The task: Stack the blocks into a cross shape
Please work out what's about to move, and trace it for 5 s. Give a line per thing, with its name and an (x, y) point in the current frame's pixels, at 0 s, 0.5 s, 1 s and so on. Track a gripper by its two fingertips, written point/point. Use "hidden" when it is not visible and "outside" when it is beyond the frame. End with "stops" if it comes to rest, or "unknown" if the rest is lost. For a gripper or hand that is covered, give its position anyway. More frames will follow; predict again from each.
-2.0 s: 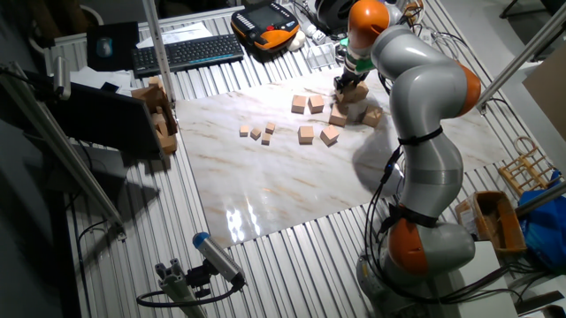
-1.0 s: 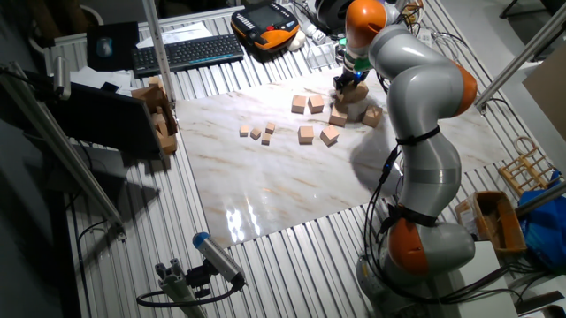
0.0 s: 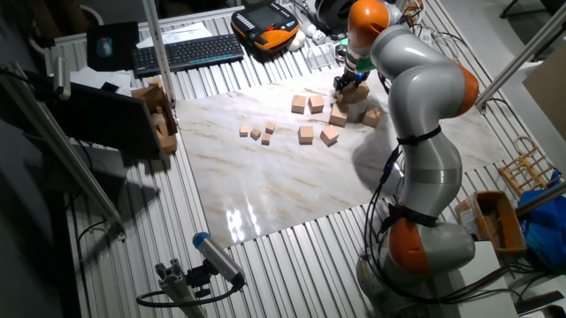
gripper: (338, 93)/(353, 88) (337, 92)/(352, 87) (335, 89)/(343, 86) (334, 90)/(335, 90) (333, 94)/(333, 94) stops

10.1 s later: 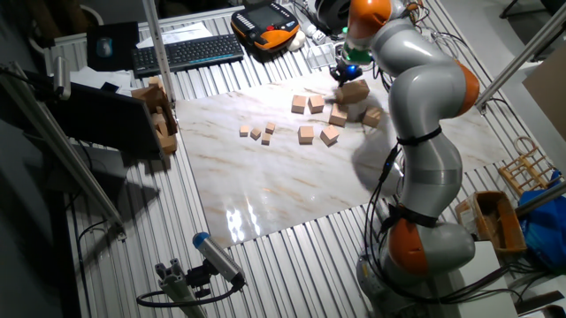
gripper: (339, 85)/(339, 85) (346, 85)/(346, 85) (350, 86)/(350, 86) (348, 84)/(353, 87) (347, 80)/(358, 89) (349, 80)/(358, 90) (351, 80)/(358, 90) stops

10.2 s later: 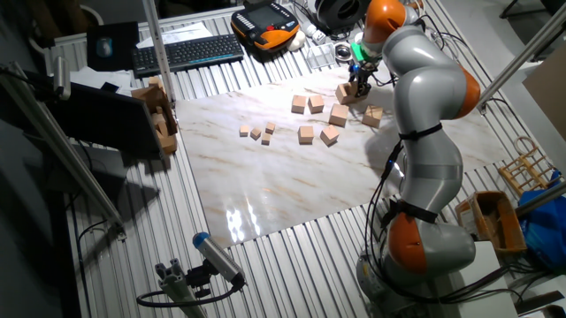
long wooden block: (352, 92) (352, 92) (352, 92) (352, 91) (352, 88) (351, 84) (352, 84) (352, 84) (354, 85) (367, 87) (371, 90)
gripper: (349, 84)/(355, 97) (349, 86)/(354, 97) (349, 86)/(354, 97) (349, 85)/(354, 96) (350, 82)/(355, 93) (350, 77)/(356, 89) (350, 77)/(356, 89) (350, 77)/(356, 89) (353, 77)/(359, 89) (365, 79)/(372, 91) (370, 83)/(376, 95)

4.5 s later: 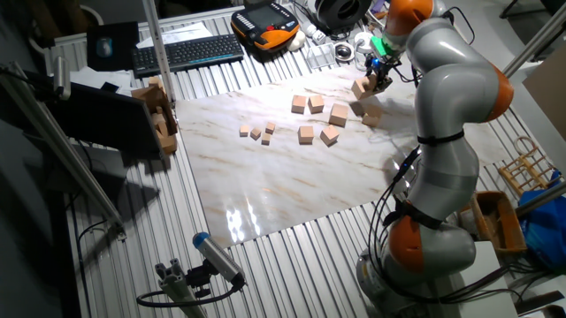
long wooden block: (367, 87) (371, 90) (371, 91) (371, 93) (373, 95) (374, 98) (375, 102) (375, 105) stops
gripper: (365, 79)/(372, 91) (370, 83)/(376, 95) (370, 85)/(377, 97) (370, 85)/(377, 97) (370, 85)/(377, 97) (374, 89)/(380, 100) (375, 94)/(382, 106) (375, 98)/(381, 110) stops

